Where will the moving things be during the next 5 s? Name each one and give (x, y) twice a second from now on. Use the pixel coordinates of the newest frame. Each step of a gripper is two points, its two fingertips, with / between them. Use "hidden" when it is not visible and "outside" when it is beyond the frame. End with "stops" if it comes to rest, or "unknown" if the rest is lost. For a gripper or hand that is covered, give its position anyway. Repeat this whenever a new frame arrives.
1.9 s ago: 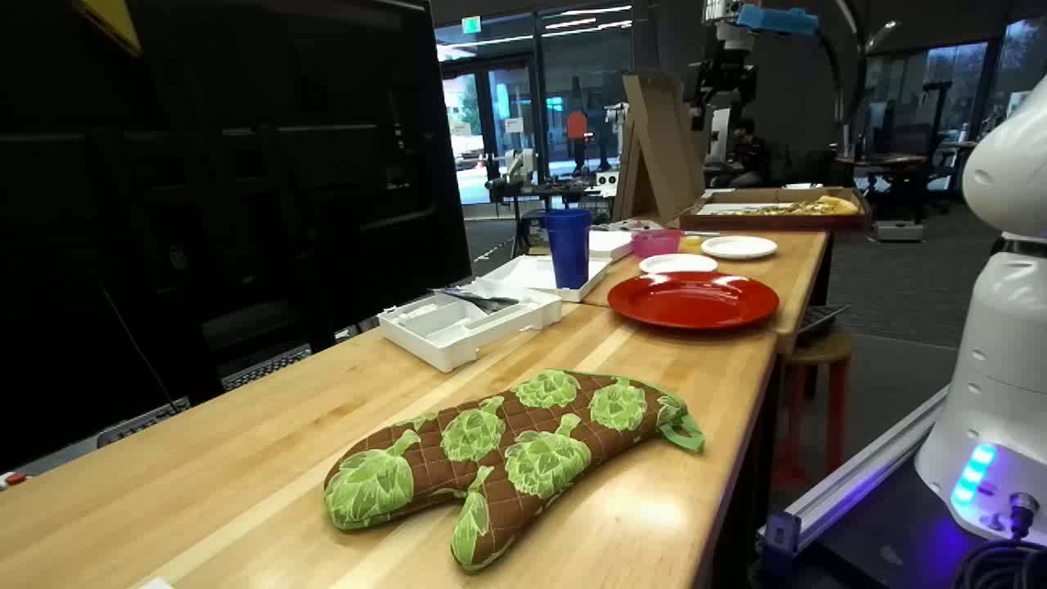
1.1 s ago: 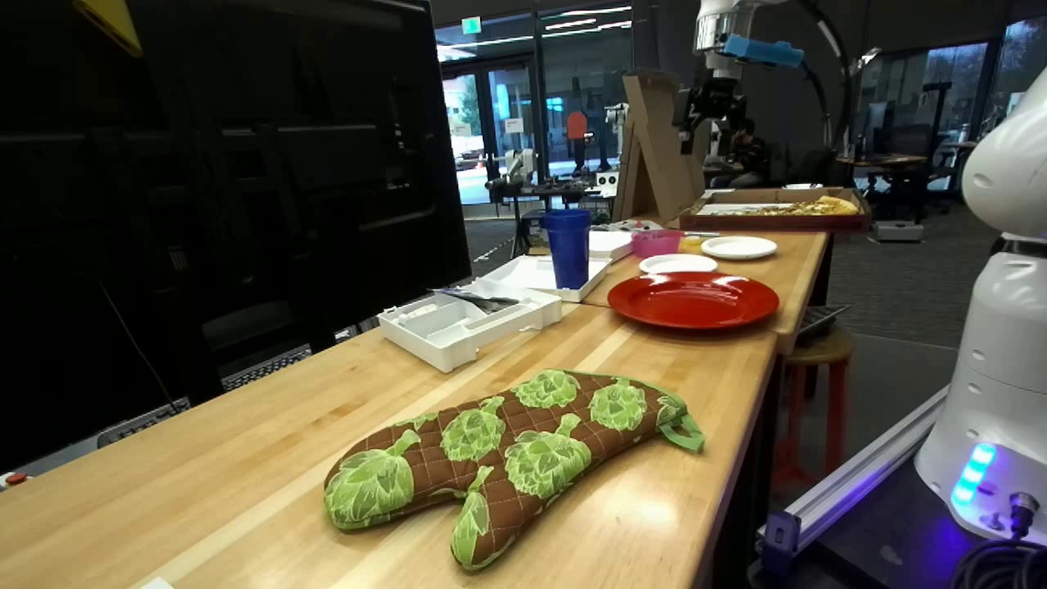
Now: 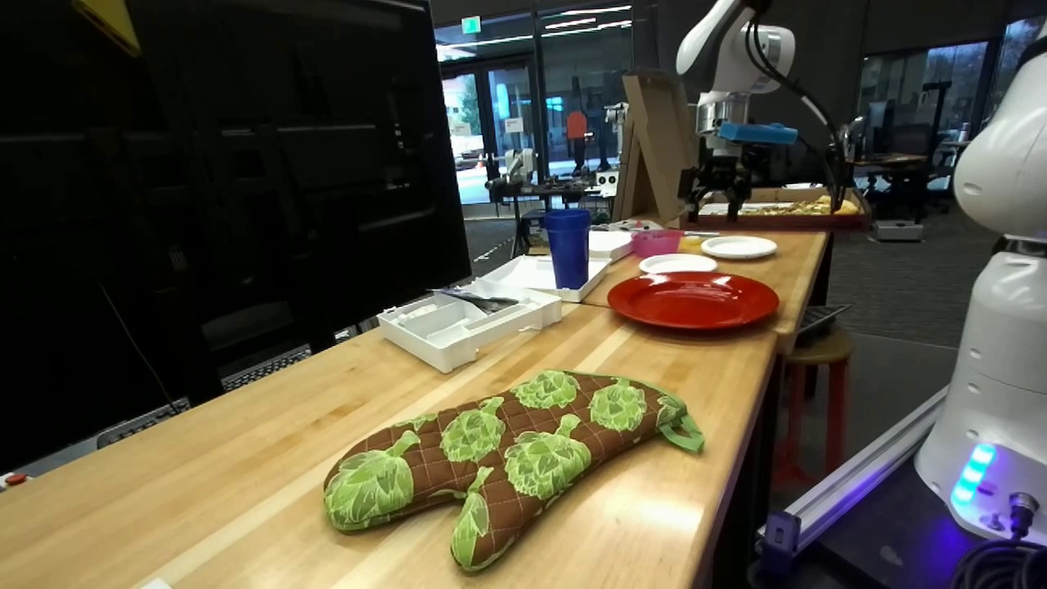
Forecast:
gripper: (730, 226)/(694, 226) (729, 226)/(694, 227) (723, 234)/(687, 230) (723, 247)/(687, 243) (720, 261)/(684, 251) (723, 264)/(689, 250) (725, 265)/(690, 249) (720, 265)/(687, 248) stops

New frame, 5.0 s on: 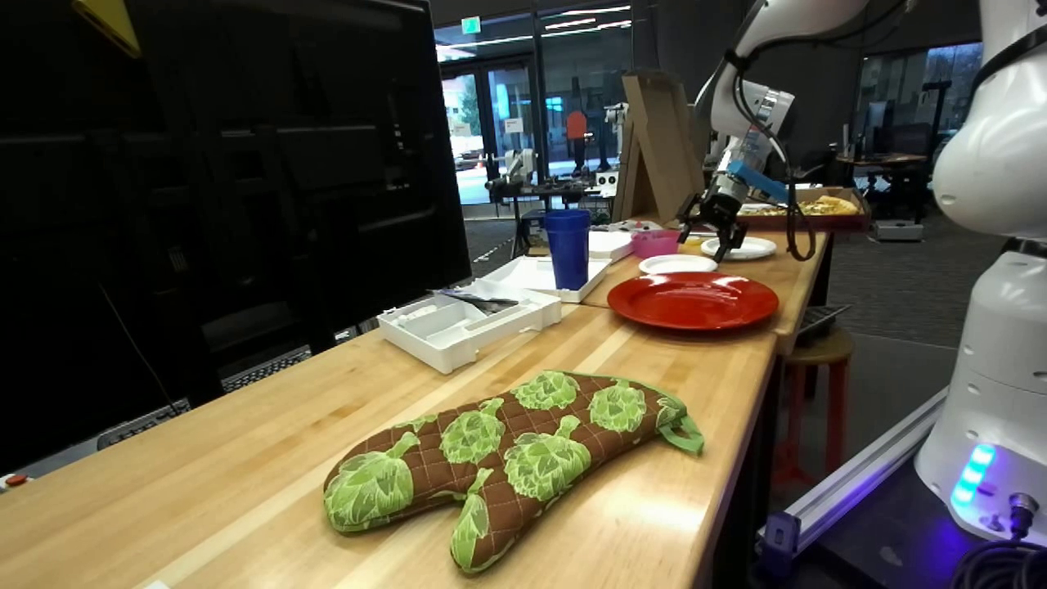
white paper plate: (677, 265) (677, 265) (677, 265) (672, 266) (664, 265) (664, 264) (666, 258) (667, 247) (669, 237) (684, 241) (707, 261)
gripper: (714, 264)/(682, 246) (715, 265)/(683, 247) (713, 264)/(680, 245) (707, 266)/(678, 249) (697, 264)/(686, 258) (695, 258)/(692, 256) (693, 248)/(692, 247) (696, 231)/(695, 230) (697, 223)/(695, 222) (710, 226)/(709, 225) (731, 242)/(730, 241)

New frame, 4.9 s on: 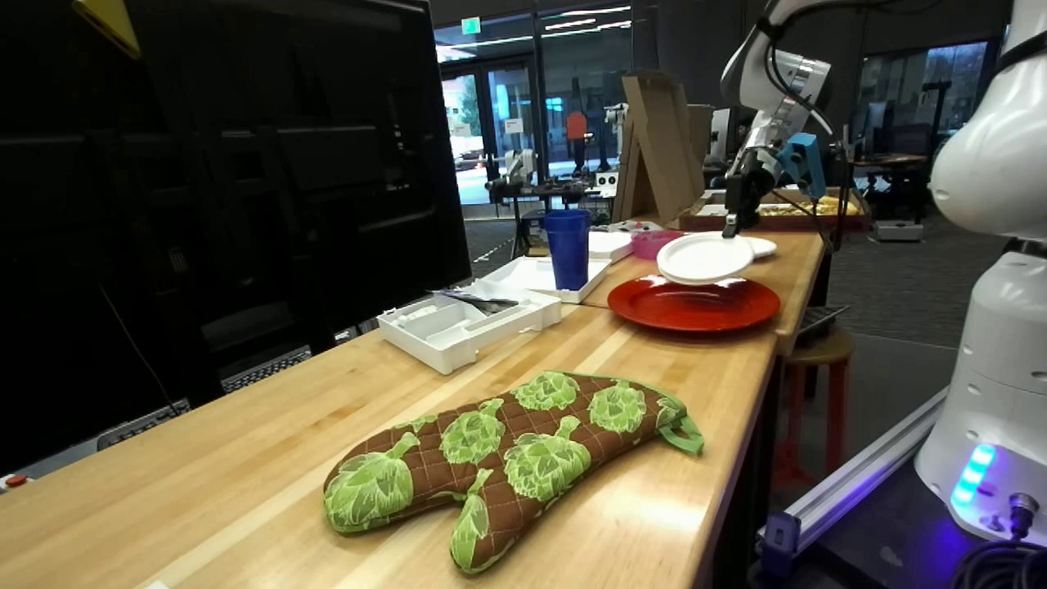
white paper plate: (705, 259) (718, 274) (723, 283) (714, 283) (702, 282) (700, 285) (700, 291) stops
gripper: (729, 240)/(728, 239) (741, 254)/(740, 253) (737, 258)/(737, 257) (726, 255)/(726, 254) (712, 254)/(711, 253) (704, 254)/(704, 254) (708, 261)/(707, 253) (701, 257)/(696, 244) (691, 240)/(673, 238) (727, 230)/(698, 229) (755, 237)/(721, 234)

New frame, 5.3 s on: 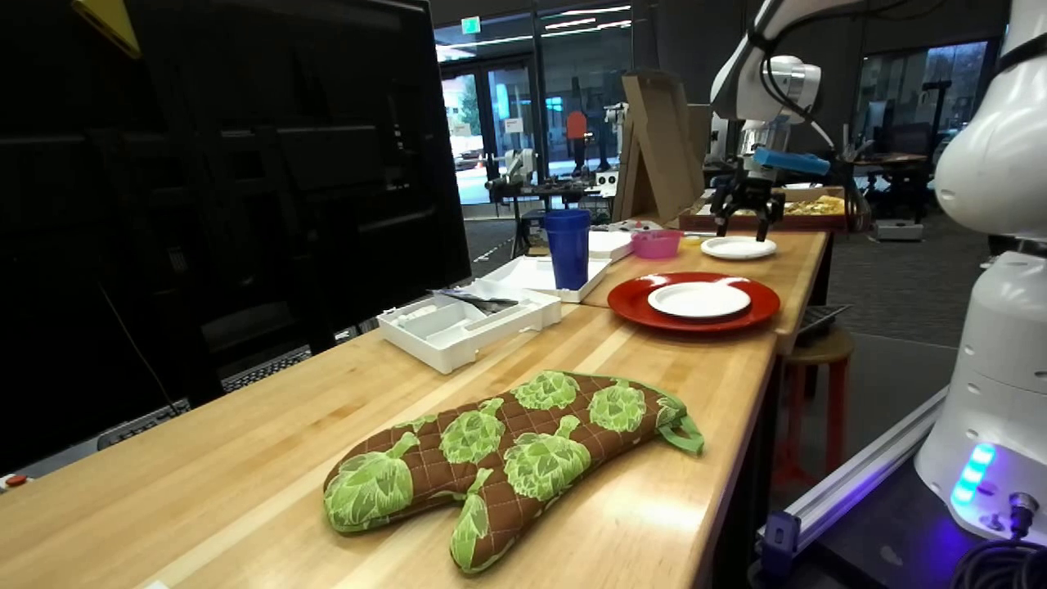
gripper: (758, 243)/(722, 239) (758, 243)/(720, 239) (757, 248)/(719, 242) (763, 243)/(726, 234) (766, 243)/(729, 231) (773, 236)/(737, 223) (780, 245)/(744, 231) (779, 252)/(743, 238) (786, 251)/(749, 236) (781, 250)/(746, 233) (777, 249)/(744, 229)

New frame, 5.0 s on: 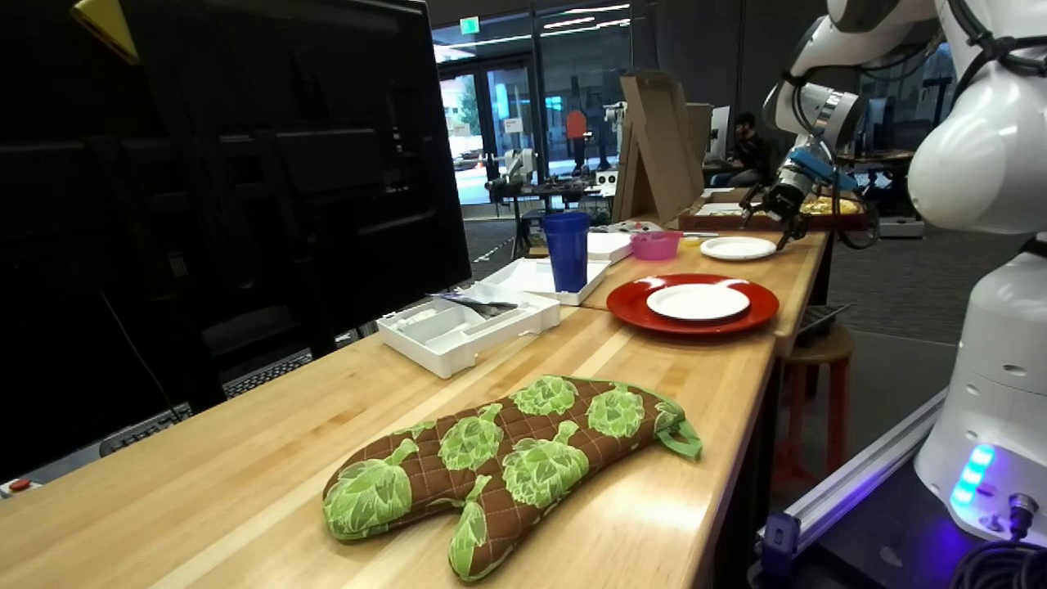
stack of white paper plates: (738, 249) (736, 249) (727, 247) (719, 243) (718, 242) (715, 240) (717, 235) (717, 236) (717, 252) stops
gripper: (777, 249)/(744, 229) (775, 251)/(743, 230) (762, 250)/(745, 238) (755, 240)/(751, 237) (754, 238)/(750, 235) (749, 231)/(746, 227) (749, 214)/(746, 210) (749, 206)/(747, 202) (748, 205)/(746, 201) (756, 212)/(743, 198) (759, 227)/(733, 203)

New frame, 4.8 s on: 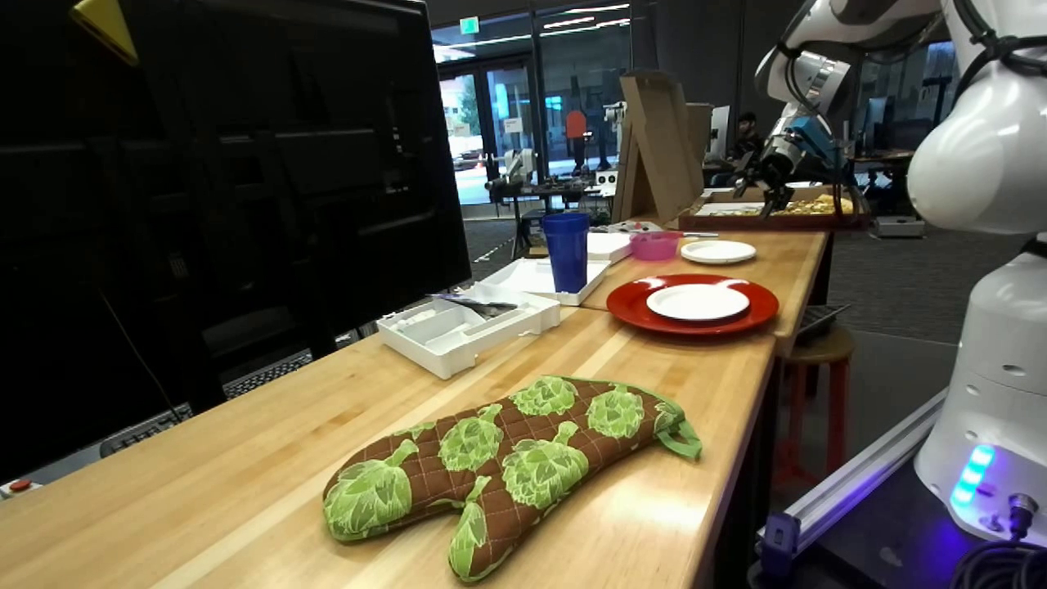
stack of white paper plates: (717, 252) (717, 252) (717, 252) (716, 252) (715, 252) (714, 252) (712, 250) (708, 246) (704, 240) (704, 236) (707, 221)
gripper: (760, 219)/(738, 199) (755, 240)/(728, 216) (758, 249)/(730, 224) (758, 249)/(730, 224) (753, 249)/(725, 224) (752, 250)/(725, 224) (745, 251)/(719, 225) (732, 246)/(720, 234) (726, 242)/(722, 238) (725, 239)/(721, 235) (729, 223)/(725, 219)

